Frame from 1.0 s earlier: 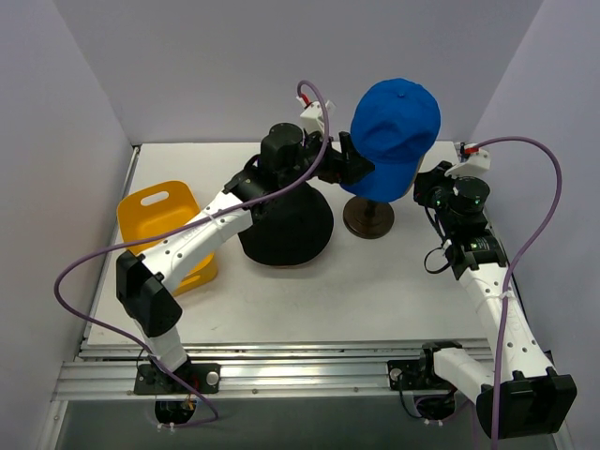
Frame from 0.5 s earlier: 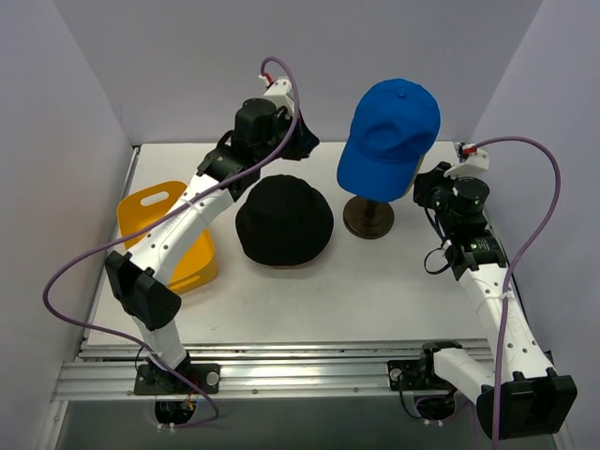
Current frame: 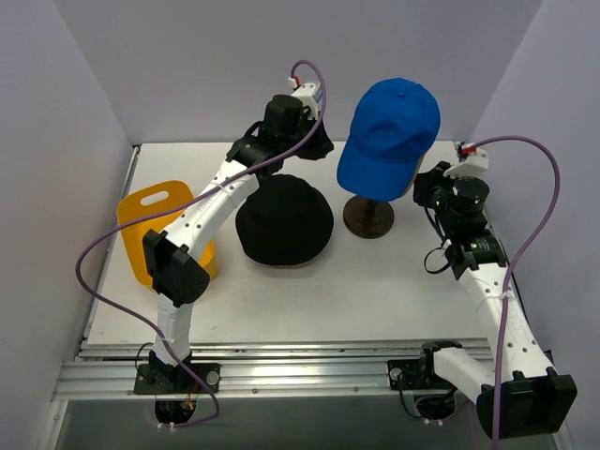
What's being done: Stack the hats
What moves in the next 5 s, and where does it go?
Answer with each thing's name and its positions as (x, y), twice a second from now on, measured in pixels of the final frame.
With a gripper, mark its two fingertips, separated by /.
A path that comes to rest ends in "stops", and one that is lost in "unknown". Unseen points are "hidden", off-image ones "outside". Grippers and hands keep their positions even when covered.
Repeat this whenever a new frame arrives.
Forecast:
robot's left gripper: (332, 146)/(332, 146) (346, 158)/(346, 158) (347, 169)/(347, 169) (344, 155)/(344, 155) (344, 159)/(344, 159) (322, 150)/(322, 150) (356, 157)/(356, 157) (380, 183)/(380, 183) (369, 181)/(372, 183) (279, 177)/(311, 189) (238, 230)/(266, 244)
robot's right gripper: (415, 176)/(418, 176) (413, 176)/(416, 177) (413, 177)/(416, 177) (412, 177)/(415, 178) (412, 177)/(416, 178) (428, 182)/(432, 182) (451, 108)/(456, 110) (434, 125)/(440, 127) (442, 123)/(450, 125) (423, 187)/(463, 198) (419, 230)/(458, 236)

